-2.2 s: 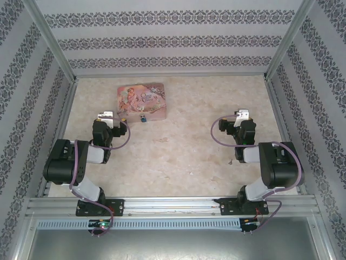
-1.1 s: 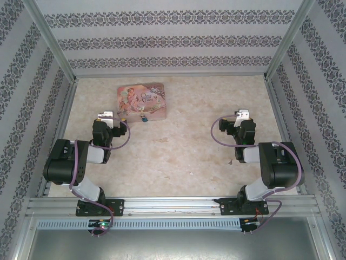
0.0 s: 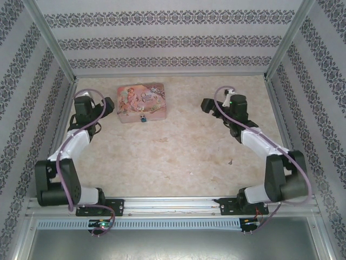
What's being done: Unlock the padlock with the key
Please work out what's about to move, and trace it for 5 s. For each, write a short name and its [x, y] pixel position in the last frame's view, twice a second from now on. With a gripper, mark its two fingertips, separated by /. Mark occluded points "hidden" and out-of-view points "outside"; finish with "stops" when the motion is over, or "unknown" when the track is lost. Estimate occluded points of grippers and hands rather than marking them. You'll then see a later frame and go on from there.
pink illustrated tin box: [142, 102] [142, 102] [143, 102] [147, 104] [159, 112] [175, 123] [181, 127] stops
small blue padlock: [143, 119] [143, 119] [143, 119] [146, 120] [156, 129] [168, 140] [172, 143] stops
robot's left gripper: [93, 110]/[108, 102] [111, 108]/[123, 100] [119, 109]/[129, 101] [122, 108]/[131, 100] [136, 113]/[146, 108] [154, 119]/[166, 116] [157, 121]/[170, 118] [143, 109]/[158, 107] [136, 111]/[153, 112] stops
robot's right gripper: [204, 101]/[218, 106] [171, 99]/[185, 104] [160, 96]/[173, 101] [157, 98]/[168, 103] [170, 112]/[181, 116] [186, 129]/[198, 133] [191, 133]/[206, 137] [214, 136]/[229, 145] [226, 156]/[235, 164] [227, 160]/[232, 165] [228, 162]/[231, 165]

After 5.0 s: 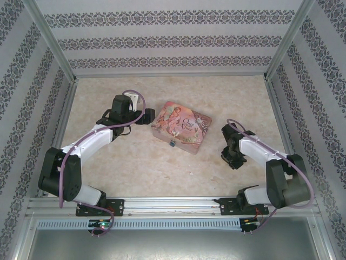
small silver key: hidden hidden hidden [199, 123] [179, 116] [171, 114] [171, 113] [174, 112] [175, 113] [172, 109] [169, 104]
robot's left gripper: [135, 111]/[152, 113] [135, 112]/[152, 113] [134, 108]/[150, 106] [149, 109]/[157, 99] [170, 114]/[170, 99] [179, 113]/[177, 100] [178, 109]/[177, 103] [177, 107]/[177, 104] [177, 106]/[177, 106] [171, 92]/[171, 92] [171, 92]/[172, 91]
robot's right gripper: [228, 162]/[231, 165] [229, 163]/[229, 163] [225, 148]/[225, 148] [202, 122]/[202, 122] [180, 114]/[180, 114] [171, 113]/[171, 113] [171, 112]/[171, 112] [175, 112]/[175, 112] [177, 115]/[177, 115] [181, 109]/[187, 108] [172, 106]/[175, 105]

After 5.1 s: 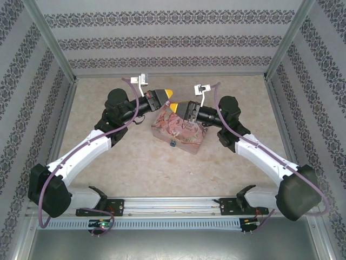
small silver key: [168, 103] [168, 104] [172, 106] [177, 108] [170, 109] [162, 109] hidden [157, 113] [158, 109] [156, 107] [161, 116]
robot's left gripper: [172, 92]/[172, 92] [172, 93]/[172, 93] [159, 95]/[165, 92] [142, 102]/[149, 93] [154, 110]/[161, 101] [159, 107]/[164, 101] [162, 104]/[164, 102] [163, 102]/[163, 102] [160, 100]/[160, 100] [155, 102]/[155, 102] [161, 111]/[161, 111]
robot's right gripper: [171, 106]/[173, 105] [166, 104]/[167, 104] [173, 108]/[173, 108] [179, 110]/[179, 110] [170, 109]/[170, 109] [168, 106]/[168, 106] [166, 105]/[166, 105] [166, 107]/[168, 103] [175, 110]/[190, 94] [192, 113]/[208, 109] [190, 113]/[197, 111]

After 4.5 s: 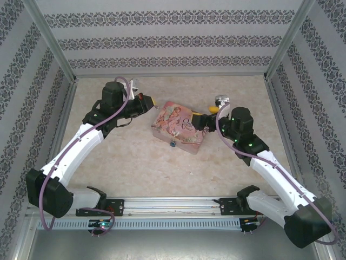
small silver key: [156, 107] [161, 116] [163, 119] [163, 119] [163, 118] [163, 118] [164, 118] [169, 120] [176, 127] [178, 130] [176, 129]
robot's left gripper: [155, 102]/[155, 102] [161, 111]/[161, 111] [163, 115]/[163, 115] [163, 114]/[163, 114] [164, 113]/[164, 113] [164, 113]/[164, 113] [164, 113]/[164, 113] [148, 108]/[157, 112] [144, 138]/[155, 141] [150, 138]/[160, 141] [156, 143]/[166, 146]
robot's right gripper: [193, 114]/[208, 109] [190, 113]/[197, 111] [179, 117]/[183, 115] [167, 121]/[169, 119] [162, 120]/[163, 120] [164, 120]/[164, 120] [165, 120]/[165, 120] [169, 123]/[169, 123] [180, 129]/[180, 129] [180, 132]/[180, 132] [178, 130]/[178, 130]

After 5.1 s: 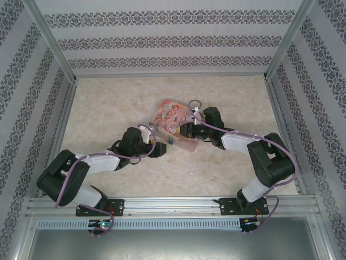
pink illustrated tin box: [179, 125] [179, 125] [180, 124] [180, 124] [180, 124] [180, 124] [181, 123] [182, 123] [184, 122] stops
small blue padlock: [170, 141] [170, 141] hidden hidden hidden hidden hidden hidden [180, 137] stops
small silver key: [176, 129] [176, 129] [175, 128] [175, 128] [175, 128] [175, 128] [175, 128] [179, 134] [184, 142] [186, 142] [188, 141]
robot's left gripper: [158, 144]/[167, 147] [164, 141]/[173, 144] [168, 140]/[175, 142] [169, 140]/[175, 141] [173, 142]/[178, 143] [173, 141]/[178, 142] [172, 140]/[176, 140] [175, 140]/[177, 140] [180, 138]/[182, 137] stops
robot's right gripper: [178, 130]/[178, 130] [178, 130]/[178, 130] [177, 130]/[177, 130] [178, 130]/[178, 130] [178, 129]/[178, 129] [178, 129]/[178, 129] [177, 129]/[177, 129] [182, 131]/[182, 131] [186, 150]/[186, 150] [186, 148]/[186, 148] [187, 147]/[187, 147]

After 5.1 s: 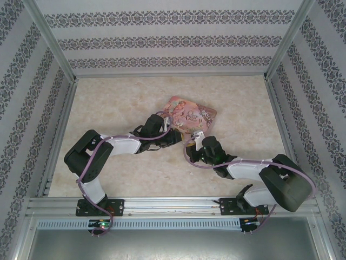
pink illustrated tin box: [187, 122] [187, 122] [186, 122] [185, 121] [183, 118] [180, 113] stops
small blue padlock: [182, 136] [182, 136] [181, 136] [181, 135] [180, 132] [178, 128] [177, 128] [175, 132] [173, 133] [171, 132] [170, 132]
small silver key: [189, 141] [187, 140] [186, 139] [184, 138] [183, 135] [181, 129] [180, 129] [178, 133] [178, 134] [175, 135] [172, 135]
robot's left gripper: [180, 140]/[182, 139] [180, 140]/[182, 139] [179, 139]/[182, 138] [179, 139]/[181, 138] [178, 136]/[180, 135] [176, 131]/[178, 130] [176, 130]/[178, 129] [174, 135]/[176, 134] [173, 139]/[178, 136] [159, 137]/[165, 132] [160, 133]/[164, 129]
robot's right gripper: [186, 147]/[186, 147] [186, 146]/[186, 146] [185, 143]/[185, 143] [184, 142]/[184, 142] [182, 138]/[182, 138] [179, 132]/[179, 132] [178, 131]/[178, 131] [177, 137]/[177, 137] [177, 138]/[177, 138] [174, 139]/[174, 139] [172, 137]/[172, 137]

